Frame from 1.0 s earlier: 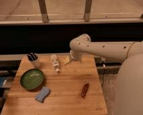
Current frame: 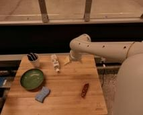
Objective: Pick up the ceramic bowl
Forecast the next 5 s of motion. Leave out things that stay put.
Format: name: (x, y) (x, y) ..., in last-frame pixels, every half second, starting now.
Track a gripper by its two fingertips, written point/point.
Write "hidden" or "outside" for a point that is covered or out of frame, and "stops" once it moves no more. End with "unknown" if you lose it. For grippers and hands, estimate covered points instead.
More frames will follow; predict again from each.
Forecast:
robot's right gripper: (65, 65)/(79, 62) (65, 65)/(79, 62) (65, 65)/(79, 62) (64, 65)/(78, 61) (52, 69)/(66, 64) (41, 71)/(55, 65) (33, 77)/(47, 70) (33, 79)/(46, 72) (34, 80)/(47, 74) (35, 80)/(48, 75) (38, 79)/(44, 77)

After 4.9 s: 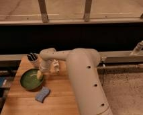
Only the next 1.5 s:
green ceramic bowl: (32, 80) (32, 80) (32, 82) (36, 77)
robot's right gripper: (38, 80)/(45, 77) (40, 79)/(41, 78) (40, 76)/(41, 75) (46, 70)/(46, 70)

